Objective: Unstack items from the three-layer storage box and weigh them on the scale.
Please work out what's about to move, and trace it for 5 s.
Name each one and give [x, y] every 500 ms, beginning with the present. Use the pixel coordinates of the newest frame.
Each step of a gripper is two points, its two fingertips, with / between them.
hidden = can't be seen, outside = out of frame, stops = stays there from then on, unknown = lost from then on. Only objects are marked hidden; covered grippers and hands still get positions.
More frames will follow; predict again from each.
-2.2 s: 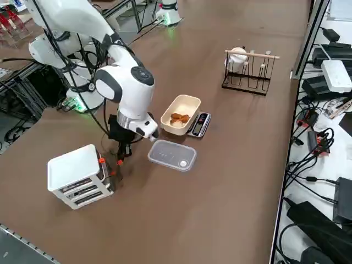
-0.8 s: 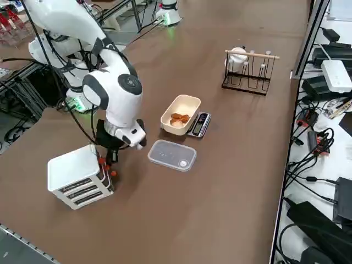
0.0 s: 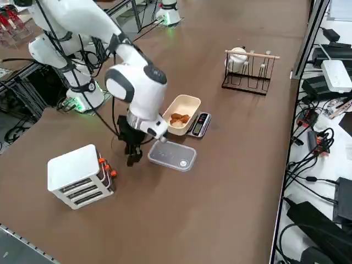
dark translucent drawer with orange handle: [96, 180] [96, 180] [96, 180] [96, 180] [96, 180] [102, 178] [111, 175] [118, 172] [119, 171] [121, 171] [123, 170]
gripper: [129, 165]/[127, 155] [120, 177]/[118, 167] [114, 179]/[113, 169] [114, 179]/[113, 170] [114, 177]/[114, 174] [115, 176]/[114, 174] [126, 172]/[125, 169] [139, 166]/[138, 164] [142, 164]/[142, 162] [144, 166]/[142, 152] [129, 166]/[127, 150]

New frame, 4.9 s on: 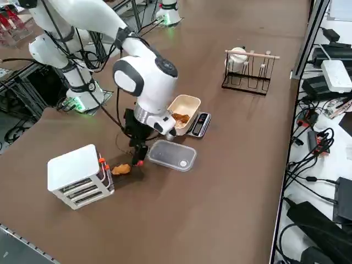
dark translucent drawer with orange handle: [123, 170] [123, 170] [123, 170] [123, 170] [123, 170] [123, 170] [123, 170] [123, 170] [123, 170] [123, 170] [115, 173]
fried chicken piece: [121, 169] [121, 170] [120, 170] [130, 157] [143, 140] [157, 122] [171, 122] [178, 122] stops
gripper: [134, 163]/[132, 146] [124, 172]/[123, 159] [125, 177]/[124, 164] [123, 173]/[122, 164] [128, 161]/[128, 152] [160, 129]/[162, 121] [171, 116]/[174, 104] [164, 121]/[168, 106] [147, 137]/[147, 134] [148, 148]/[148, 148] [140, 156]/[140, 155]

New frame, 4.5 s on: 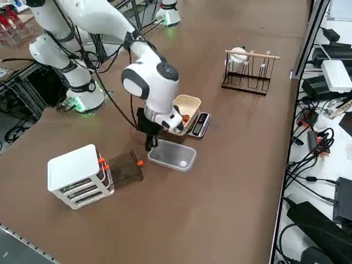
dark translucent drawer with orange handle: [123, 170] [115, 173] [107, 176] [100, 179] [96, 180] stops
gripper: [148, 148]/[148, 148] [140, 156]/[140, 155] [132, 162]/[132, 161] [116, 168]/[116, 168] [113, 169]/[113, 169] [112, 170]/[112, 169] [115, 166]/[115, 166] [144, 139]/[145, 137] [160, 112]/[169, 98] [173, 83]/[182, 67] [175, 40]/[182, 27]

